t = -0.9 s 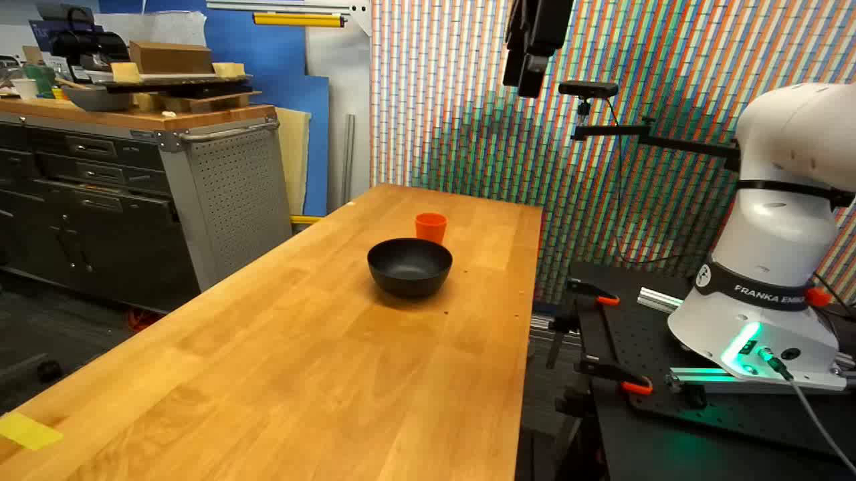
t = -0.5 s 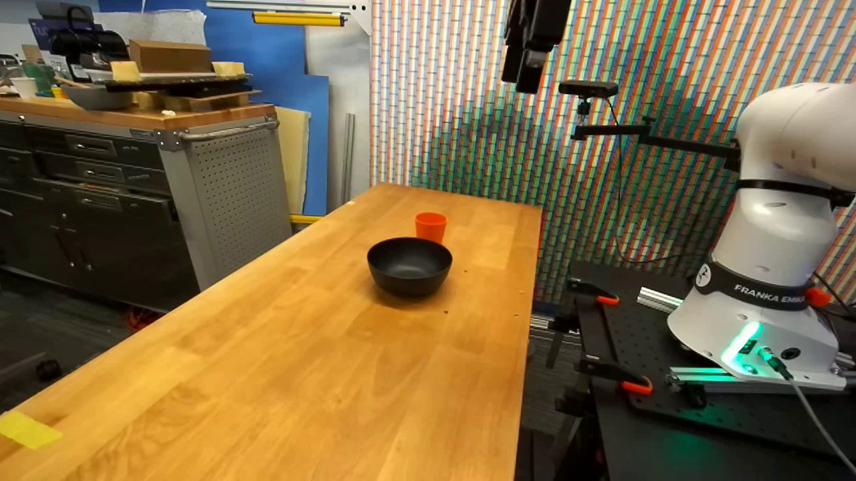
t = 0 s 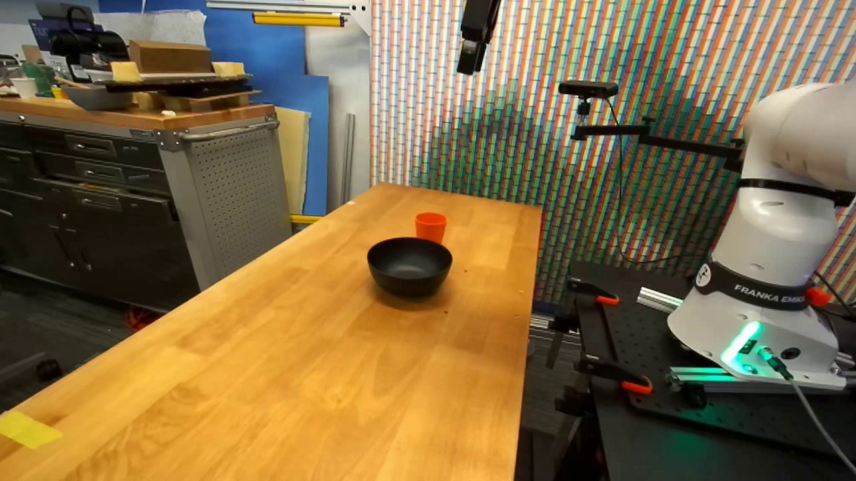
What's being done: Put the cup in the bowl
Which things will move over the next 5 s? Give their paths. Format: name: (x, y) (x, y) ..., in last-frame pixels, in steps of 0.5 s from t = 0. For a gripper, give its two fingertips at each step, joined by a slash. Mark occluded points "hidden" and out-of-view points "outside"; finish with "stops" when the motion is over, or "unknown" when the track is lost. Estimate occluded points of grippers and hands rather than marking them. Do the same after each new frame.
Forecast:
gripper: (472, 70)/(464, 75) (466, 120)/(446, 126) (470, 150)/(448, 159) (473, 188)/(450, 198) (463, 207)/(436, 214) (459, 213)/(434, 220) (454, 226)/(442, 230) (448, 229)/(444, 230) (443, 206)/(439, 207) (445, 196)/(442, 196) (451, 190)/(448, 190)

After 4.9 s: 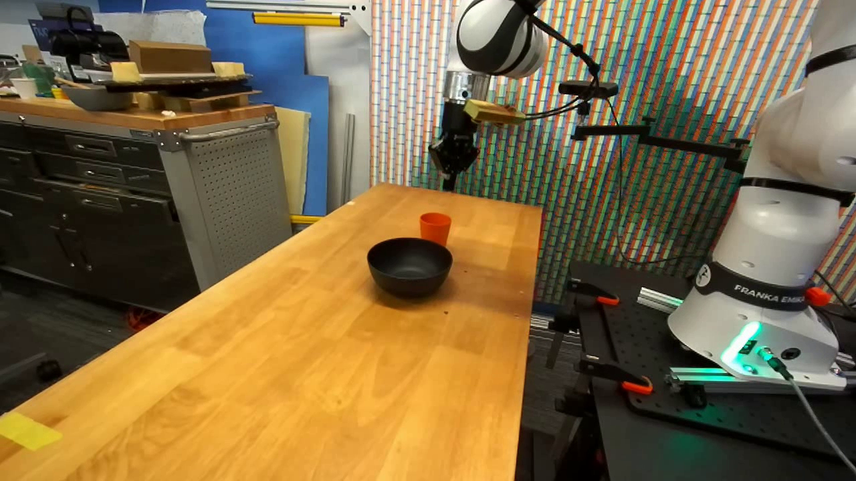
orange cup: (435, 230) (435, 230) (435, 230) (435, 231) (429, 228) (427, 225) (426, 222) (438, 237) (435, 257) (430, 263) (429, 267)
gripper: (449, 190)/(447, 190) (467, 199)/(449, 203) (471, 219)/(448, 225) (451, 228)/(446, 229) (443, 225)/(441, 226) (441, 222)/(440, 222) (432, 198)/(430, 198) (452, 226)/(451, 226) (451, 250)/(449, 251) (446, 255)/(441, 255) (451, 242)/(431, 246)

